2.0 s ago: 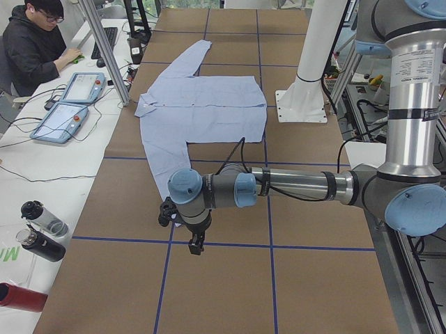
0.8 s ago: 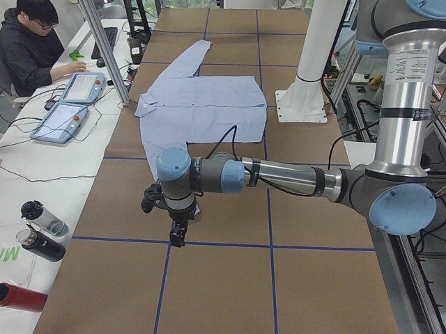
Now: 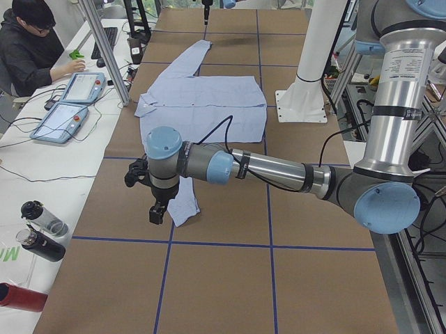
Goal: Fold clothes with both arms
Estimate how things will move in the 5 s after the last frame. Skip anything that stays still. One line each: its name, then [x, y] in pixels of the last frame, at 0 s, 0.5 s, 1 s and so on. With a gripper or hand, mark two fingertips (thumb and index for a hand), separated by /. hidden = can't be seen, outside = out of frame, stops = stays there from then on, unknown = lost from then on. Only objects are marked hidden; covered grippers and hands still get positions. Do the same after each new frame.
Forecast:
robot's left gripper: [159, 221]/[171, 199] [154, 212]/[167, 190] [156, 210]/[168, 188] [156, 207]/[168, 185] [156, 206]/[168, 184] [156, 206]/[168, 185] [155, 206]/[168, 184] [155, 206]/[168, 185] [156, 209]/[168, 187] [156, 214]/[168, 191] [157, 214]/[168, 192]
robot's right gripper: [207, 25]/[207, 20] [211, 37]/[211, 32] [211, 43]/[212, 38] [210, 45]/[211, 40] [210, 45]/[210, 43] [208, 44]/[208, 44] [202, 38]/[202, 37] [189, 36]/[189, 36] [176, 53]/[176, 53] [171, 72]/[171, 72] [176, 87]/[175, 87]

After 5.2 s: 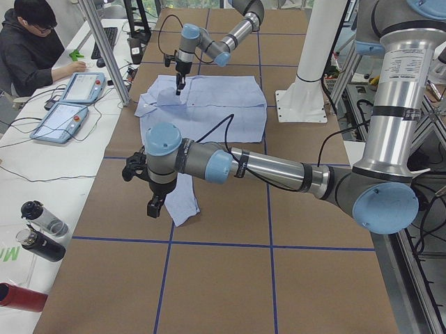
robot's left gripper: [157, 214]/[168, 192] [156, 214]/[168, 192] [156, 216]/[167, 193] [155, 216]/[167, 194] [154, 215]/[166, 193] [154, 215]/[165, 192] [153, 216]/[165, 193] [153, 217]/[165, 194] [152, 218]/[164, 194] [150, 219]/[162, 195] [149, 221]/[160, 197]
robot's right gripper: [178, 95]/[178, 95] [182, 110]/[182, 109] [183, 116]/[181, 109] [180, 114]/[178, 103] [175, 113]/[175, 103] [176, 115]/[177, 105] [177, 117]/[178, 107] [179, 120]/[179, 110] [180, 121]/[180, 111] [179, 122]/[179, 113] [180, 125]/[179, 117]

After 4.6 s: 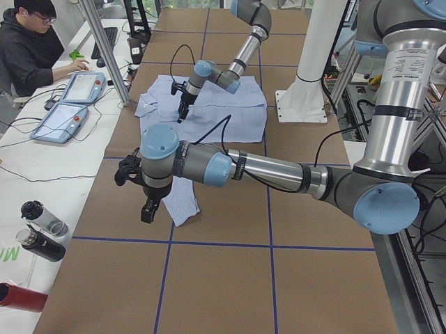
person's hand: [84, 63]/[90, 69] [83, 62]/[90, 66] [83, 61]/[89, 63] [82, 60]/[89, 59] [82, 61]/[89, 63] [83, 62]/[89, 67] stops
robot's left gripper: [150, 219]/[162, 196] [148, 222]/[160, 197] [148, 225]/[157, 199] [157, 224]/[160, 199] [172, 218]/[170, 195] [184, 212]/[179, 193] [186, 220]/[182, 204] [188, 224]/[185, 211] [189, 223]/[187, 212] stops
robot's right gripper: [178, 123]/[178, 114] [181, 127]/[180, 119] [185, 128]/[184, 119] [188, 107]/[189, 97] [193, 74]/[195, 65] [195, 53]/[194, 43] stops

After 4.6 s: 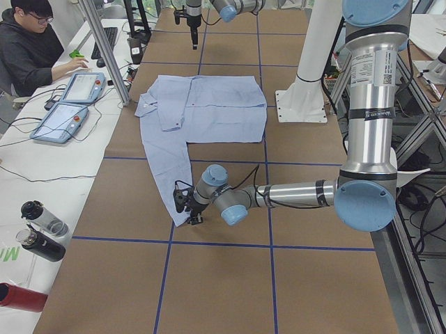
light blue shirt: [194, 124] [194, 123] [194, 122] [195, 120] [197, 116] [199, 112] stops
robot's left gripper: [190, 222]/[187, 211] [191, 220]/[189, 211] [189, 210]/[189, 210] [183, 186]/[182, 185] [158, 124]/[158, 124] [167, 87]/[167, 87] [170, 77]/[170, 77] [171, 73]/[171, 73] [166, 71]/[166, 71] [172, 77]/[172, 77] [187, 83]/[187, 83]
robot's right gripper: [195, 50]/[194, 41] [196, 50]/[194, 41] [196, 50]/[194, 41] [198, 49]/[196, 40] [201, 43]/[199, 34] [204, 33]/[202, 25] stops

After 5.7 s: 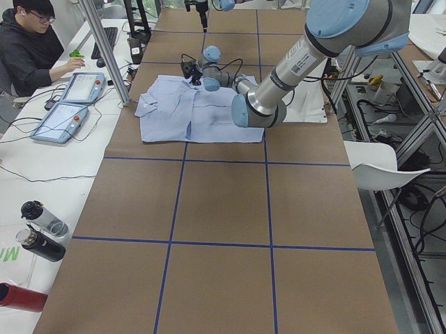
robot's left gripper: [191, 81]/[189, 75] [193, 81]/[191, 66] [199, 91]/[198, 76] [208, 98]/[208, 83] [211, 104]/[212, 89] stops
robot's right gripper: [205, 33]/[203, 25] [205, 33]/[202, 26] [208, 34]/[206, 27] [220, 50]/[220, 45] [239, 70]/[239, 64] [248, 76]/[248, 70] [253, 80]/[252, 74] [254, 81]/[254, 75] stops

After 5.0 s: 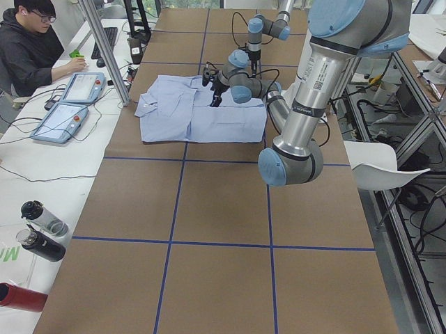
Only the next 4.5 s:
person's hand: [81, 61]/[86, 64] [80, 61]/[85, 62] [79, 61]/[84, 59] [76, 62]/[82, 59] [68, 68]/[73, 68] [60, 74]/[65, 77] [55, 77]/[60, 82] [56, 77]/[62, 82] [55, 77]/[60, 82] [53, 78]/[58, 83]
robot's left gripper: [211, 106]/[212, 91] [213, 109]/[213, 95] [228, 124]/[225, 109] [247, 137]/[243, 124] [260, 140]/[256, 128] [261, 142]/[257, 132] [260, 144]/[255, 133] [258, 144]/[254, 136] stops

